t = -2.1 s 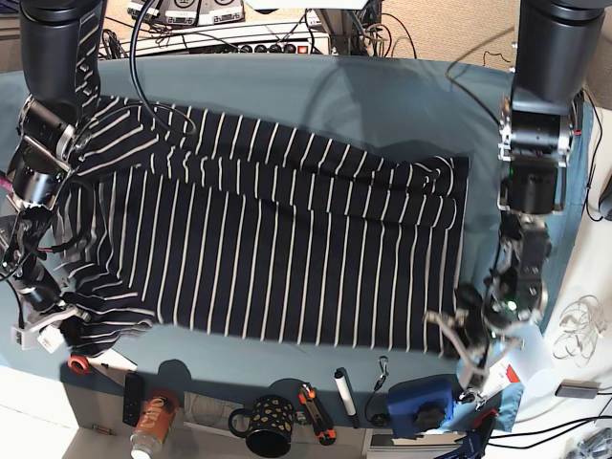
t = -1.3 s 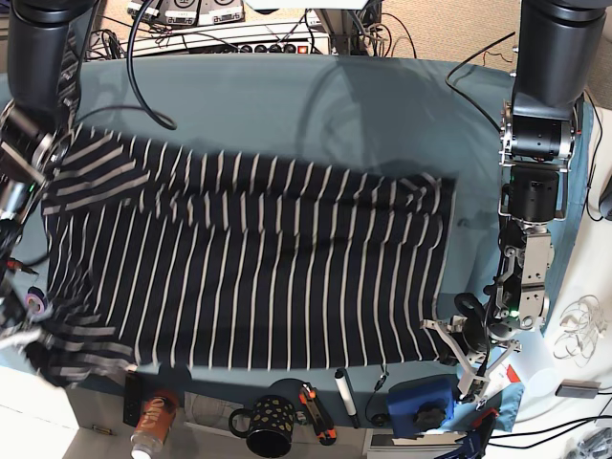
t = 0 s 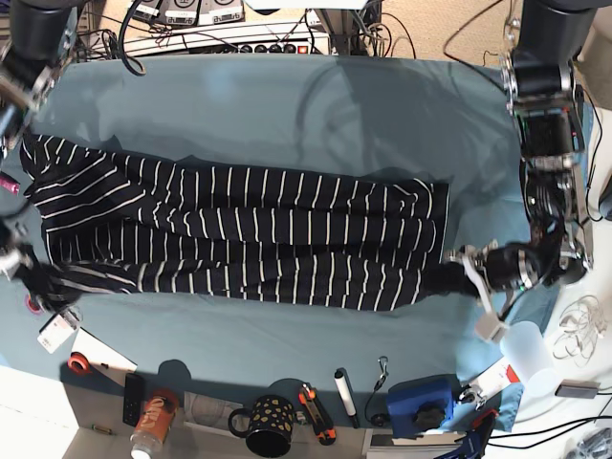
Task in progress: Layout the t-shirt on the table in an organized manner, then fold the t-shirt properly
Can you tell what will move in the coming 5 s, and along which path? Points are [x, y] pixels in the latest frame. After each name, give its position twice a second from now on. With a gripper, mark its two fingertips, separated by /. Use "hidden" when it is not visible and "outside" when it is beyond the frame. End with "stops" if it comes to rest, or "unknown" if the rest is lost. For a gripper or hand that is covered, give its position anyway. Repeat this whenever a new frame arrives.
navy striped t-shirt: [231, 229] [229, 219] [229, 218] [229, 217] [229, 216] [229, 216] [228, 216] [242, 215] [272, 216] [271, 216] [241, 214]
robot's left gripper: [430, 292]/[429, 291] [442, 258]/[441, 258] [431, 224]/[430, 223] [447, 226]/[429, 220] [468, 271]/[432, 256] [440, 249]/[406, 247] [416, 240]/[387, 241] [397, 217]/[394, 217] [476, 239]/[472, 239] [446, 263]/[442, 261] [352, 236]/[348, 233]
robot's right gripper: [55, 288]/[54, 288] [30, 225]/[29, 225] [35, 209]/[35, 209] [44, 201]/[37, 197] [41, 205]/[35, 201] [41, 202]/[34, 198] [41, 201]/[34, 197] [41, 201]/[34, 197] [54, 203]/[48, 199] [88, 201]/[82, 196] [87, 200]/[81, 196]

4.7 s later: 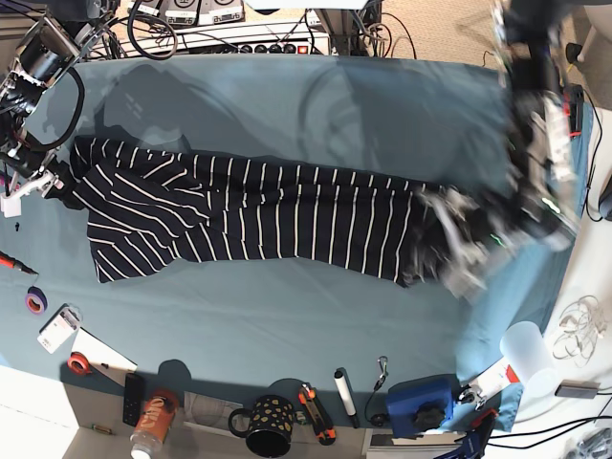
navy striped t-shirt: [262, 215] [227, 213] [225, 213] [221, 212] [220, 210] [220, 210] [220, 210] [220, 210] [218, 210] [208, 208] [197, 207]
robot's left gripper: [424, 240]/[420, 238] [302, 261]/[297, 258] [273, 255]/[269, 252] [237, 246]/[234, 242] [238, 287]/[213, 259] [318, 261]/[289, 242] [304, 265]/[273, 247] [291, 219]/[265, 202] [296, 215]/[271, 197] [274, 211]/[272, 210] [201, 192]/[197, 185]

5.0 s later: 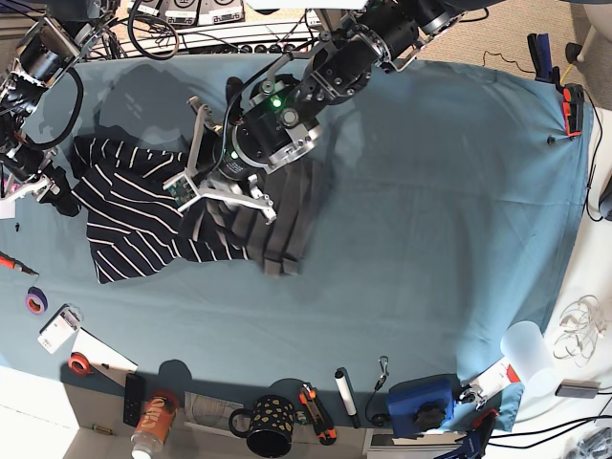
navy striped t-shirt: [197, 207] [222, 210] [222, 210] [222, 210] [222, 210] [222, 210] [221, 208] [220, 208] [218, 208] stops
robot's left gripper: [201, 192]/[197, 185] [265, 257]/[236, 232] [275, 239]/[247, 214] [274, 228]/[249, 207] [274, 217]/[263, 206] [247, 211]/[246, 210] [212, 196]/[211, 195] [207, 222]/[186, 197] [325, 243]/[298, 227] [329, 220]/[305, 207] [319, 246]/[293, 231]
robot's right gripper: [82, 207]/[76, 202] [82, 206]/[76, 201] [82, 206]/[76, 201] [82, 206]/[76, 201] [82, 206]/[76, 201] [82, 206]/[76, 201] [82, 206]/[76, 201] [82, 207]/[76, 202] [81, 212]/[76, 207] [87, 211]/[77, 202] [95, 200]/[82, 191]

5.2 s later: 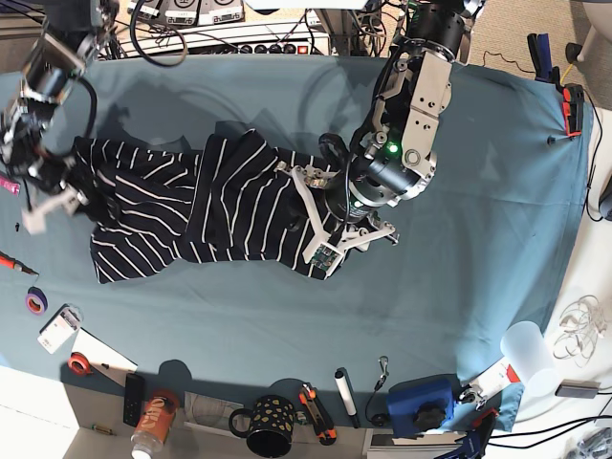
navy striped t-shirt: [214, 207] [225, 205] [178, 208] [152, 220] [177, 238] [185, 242] [193, 245] [193, 242] [197, 239] stops
robot's left gripper: [319, 247]/[292, 231] [319, 247]/[292, 232] [322, 235]/[301, 223] [371, 239]/[370, 238] [378, 237]/[377, 237] [369, 235]/[368, 235] [369, 237]/[368, 237] [369, 237]/[368, 237] [363, 232]/[362, 231] [264, 223]/[263, 222] [217, 277]/[217, 277]
robot's right gripper: [113, 209]/[101, 201] [179, 213]/[169, 208] [98, 205]/[95, 204] [85, 240]/[80, 240] [155, 259]/[150, 260] [192, 259]/[173, 265] [223, 268]/[203, 275] [275, 274]/[256, 282] [204, 294]/[189, 296] [147, 232]/[146, 232] [141, 257]/[139, 257]

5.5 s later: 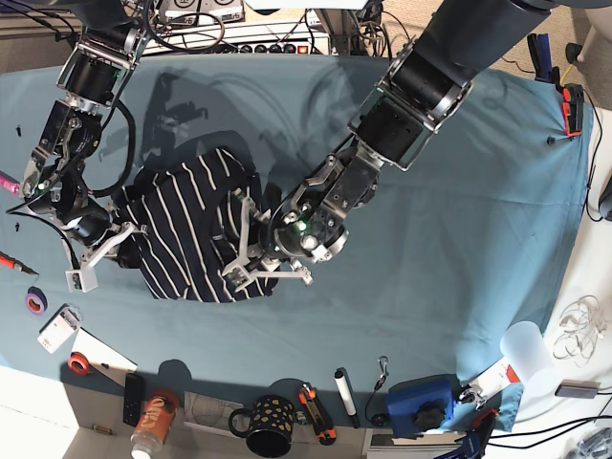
robot's left gripper: [247, 253]/[247, 252] [270, 255]/[269, 255] [254, 289]/[253, 288] [301, 310]/[301, 309] [358, 293]/[357, 293] [423, 249]/[422, 248] [455, 176]/[455, 176] [463, 89]/[462, 89] outside outside outside
robot's right gripper: [143, 255]/[142, 255] [132, 230]/[131, 230] [107, 257]/[106, 257] [173, 250]/[172, 250] [149, 250]/[148, 250] [138, 245]/[137, 246] [129, 156]/[128, 156] [147, 48]/[146, 48] outside outside outside

